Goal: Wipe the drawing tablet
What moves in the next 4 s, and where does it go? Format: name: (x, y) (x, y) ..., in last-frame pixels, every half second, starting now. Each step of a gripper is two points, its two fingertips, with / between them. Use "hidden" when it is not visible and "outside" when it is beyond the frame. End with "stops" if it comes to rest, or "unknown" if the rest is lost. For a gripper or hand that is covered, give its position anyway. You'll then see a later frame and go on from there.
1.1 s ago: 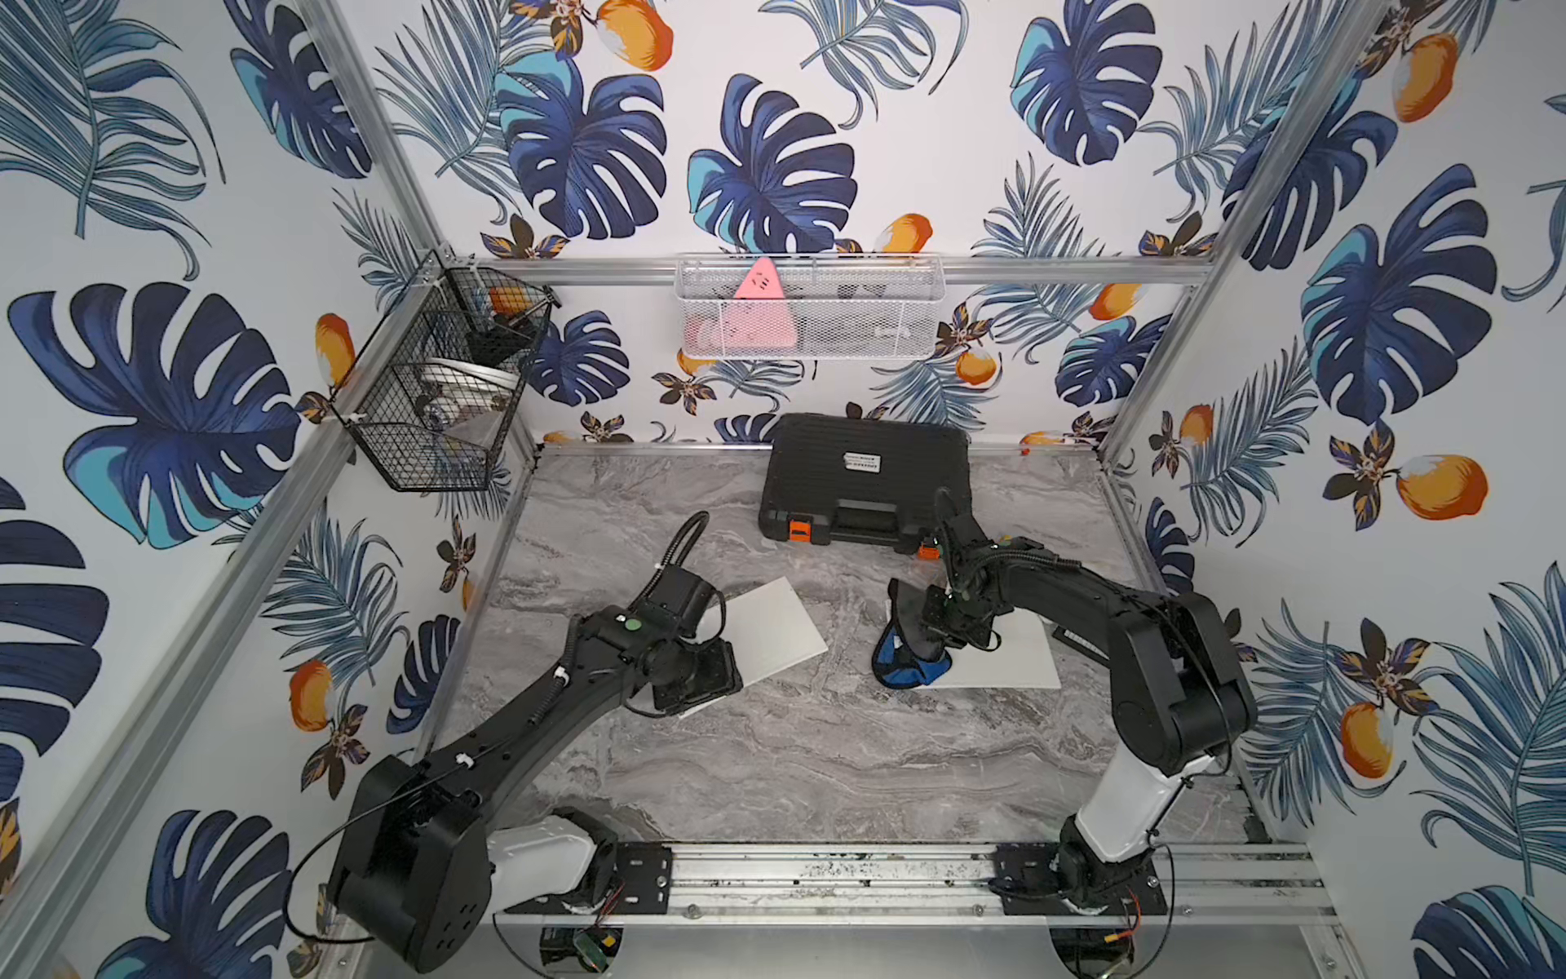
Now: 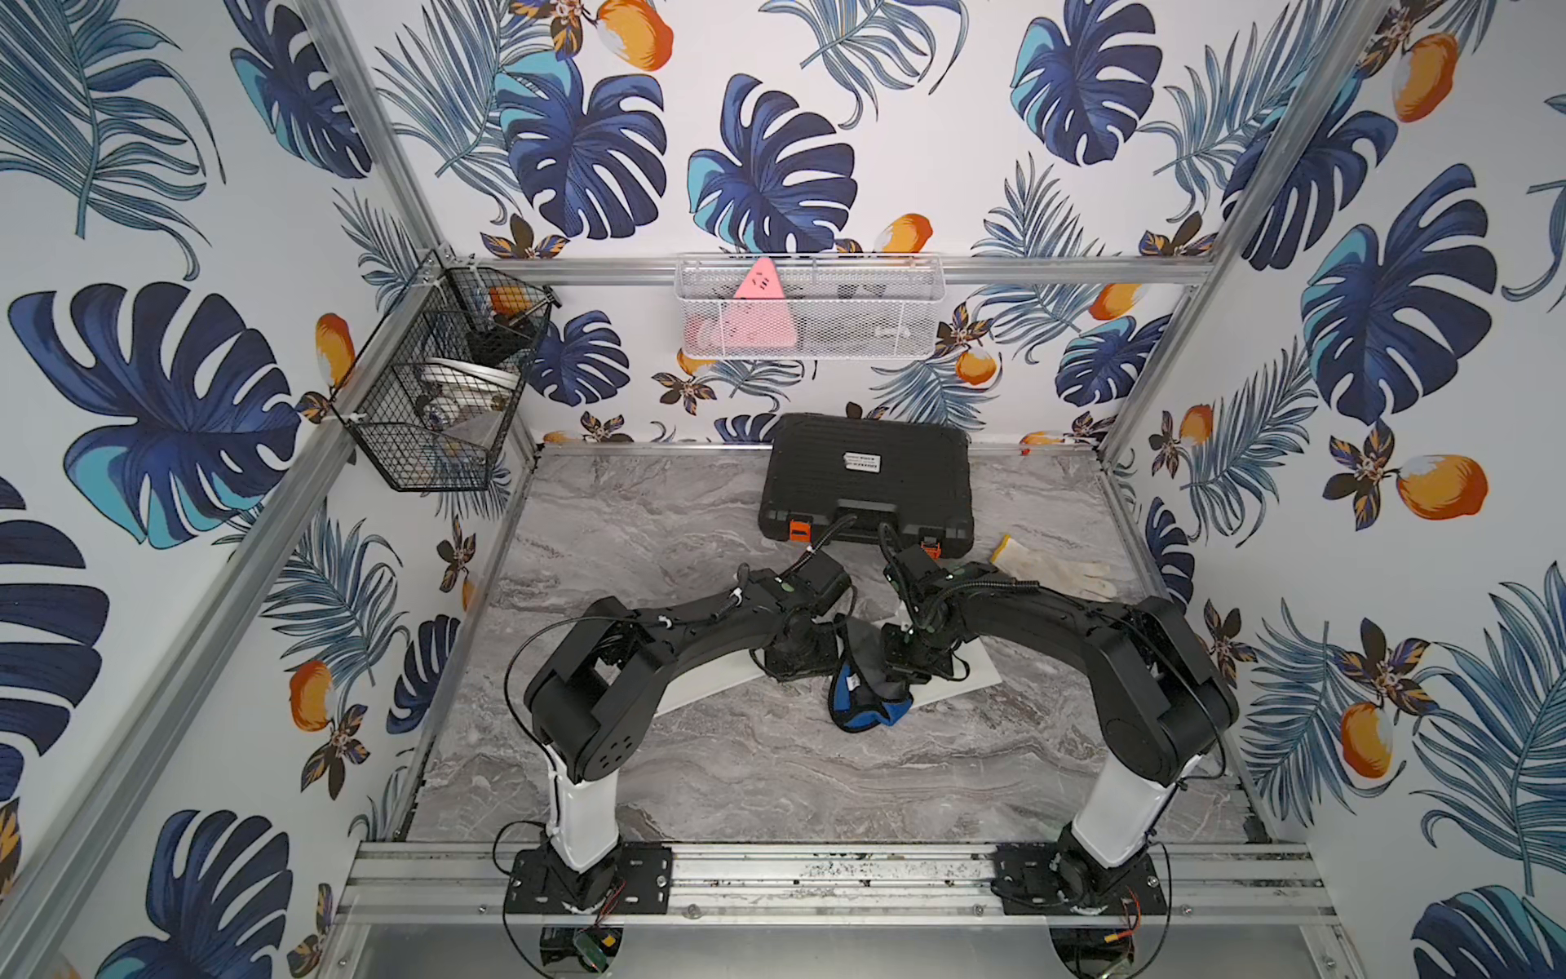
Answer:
blue and grey cloth: (866, 680) (866, 680) (962, 689) (1037, 690) (1080, 697) (1091, 702) stops
robot's left gripper: (803, 671)/(827, 667) (810, 669)/(835, 665) (810, 672)/(830, 669) (812, 670)/(832, 668) (822, 649)/(844, 647) (768, 623)/(827, 610) (607, 615)/(675, 602) (578, 629)/(641, 623) (597, 610)/(655, 604)
robot's right gripper: (888, 678)/(891, 679) (887, 681)/(890, 681) (981, 694)/(984, 696) (1069, 670)/(1103, 694) (1095, 604)/(1156, 651) (1063, 573)/(1131, 612) (1023, 598)/(1088, 613) (1011, 594)/(1070, 604) (1004, 586)/(1061, 594)

